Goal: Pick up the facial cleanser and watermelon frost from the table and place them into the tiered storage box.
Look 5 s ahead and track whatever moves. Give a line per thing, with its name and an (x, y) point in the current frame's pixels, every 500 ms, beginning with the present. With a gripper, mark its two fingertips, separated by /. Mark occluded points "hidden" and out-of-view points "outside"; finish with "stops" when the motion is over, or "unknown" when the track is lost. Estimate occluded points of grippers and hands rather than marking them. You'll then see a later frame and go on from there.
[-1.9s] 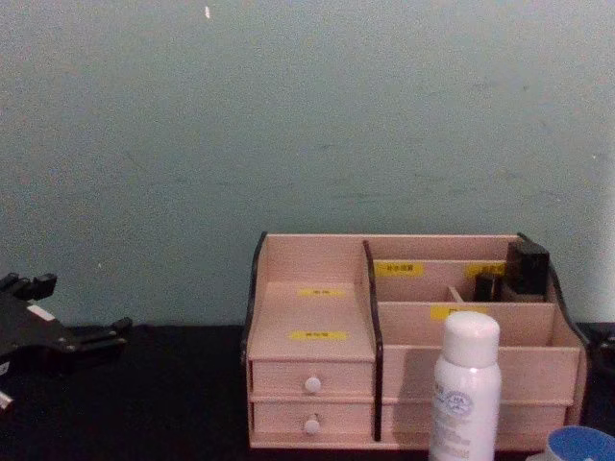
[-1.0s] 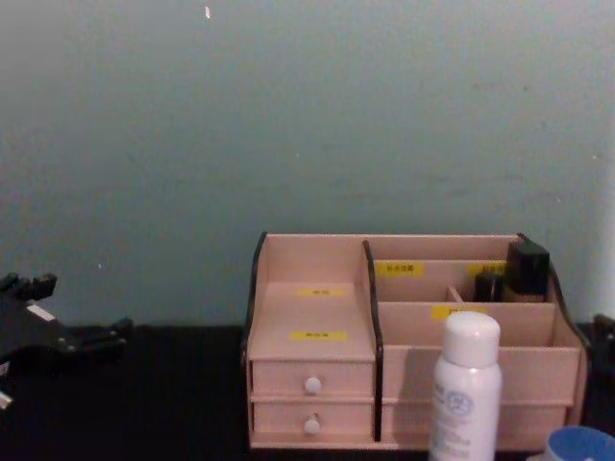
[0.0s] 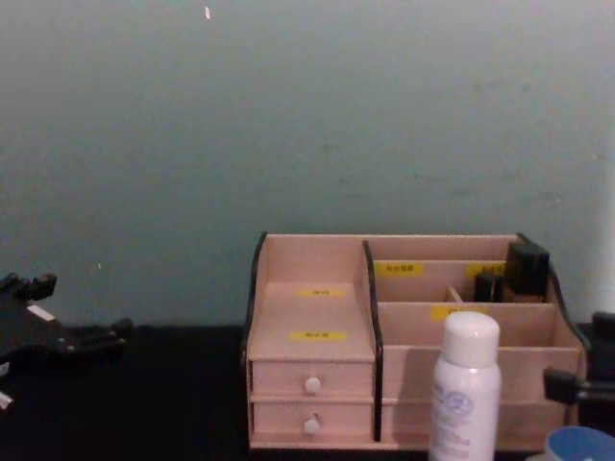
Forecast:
white spray bottle: (466, 407) (466, 407) (466, 407) (466, 407) (464, 409) (463, 397) (462, 334) (460, 271) (453, 219) (447, 207) (442, 216)
robot's right gripper: (550, 381)/(597, 324) (488, 416)/(528, 358) (462, 423)/(501, 368) (443, 422)/(482, 371) (445, 420)/(481, 372) (452, 409)/(475, 379) (452, 409)/(475, 379) (469, 290)/(490, 275) (441, 201)/(468, 187) (437, 193)/(466, 180) (433, 201)/(461, 190)

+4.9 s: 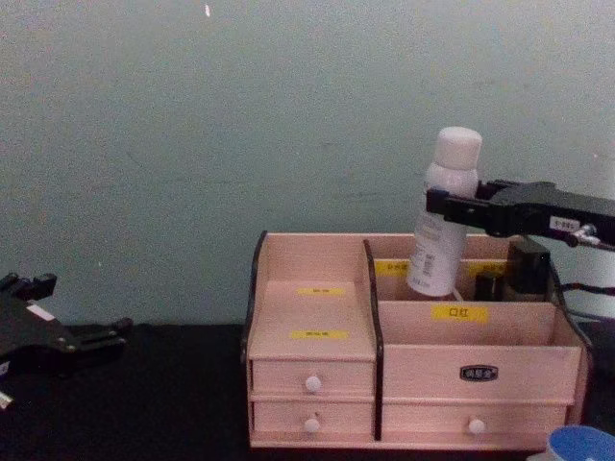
white spray bottle: (444, 212) (436, 231) (428, 251) (425, 258) (422, 264) stops
robot's right gripper: (435, 200)/(463, 188) (419, 217)/(446, 205) (412, 246)/(439, 233) (412, 254)/(439, 241) (407, 255)/(445, 238) (407, 250)/(453, 228) (462, 222)/(511, 198) (554, 268)/(601, 241) (584, 391)/outside (577, 440)/outside outside

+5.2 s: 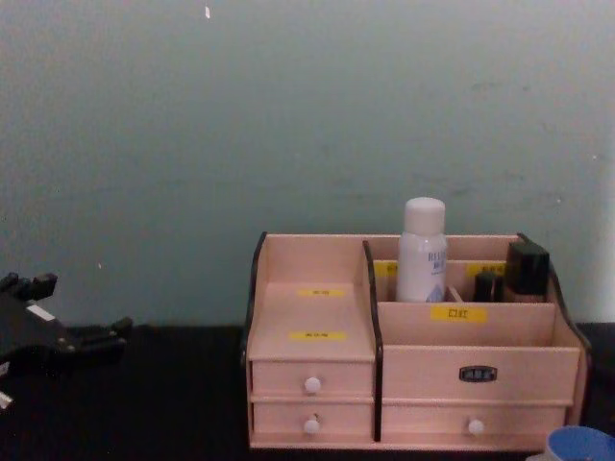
clear jar with blue lid: (578, 457) (578, 457) (578, 457) (577, 457) (576, 457) (569, 452) (534, 427) (477, 388) (418, 346) (367, 309) (338, 289)
robot's right gripper: outside outside outside outside/(612, 441) outside/(608, 444) outside/(606, 440) (547, 430)/(574, 398) (476, 377)/(504, 348) (413, 334)/(443, 307) (359, 294)/(390, 271) (327, 272)/(359, 252)

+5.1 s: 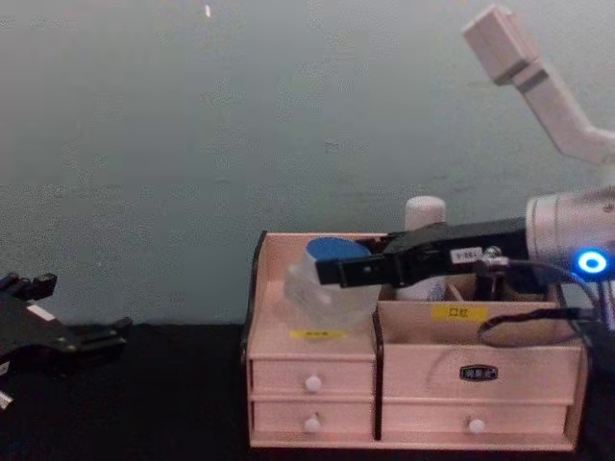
clear jar with blue lid: (332, 285) (320, 289) (319, 294) (319, 296) (318, 302) stops
robot's right gripper: (322, 271)/(355, 251) (309, 276)/(343, 258) (310, 279)/(344, 262) (310, 279)/(343, 262) (303, 283)/(351, 259) (311, 266)/(359, 240) (392, 249)/(438, 226) (607, 220)/outside outside outside outside

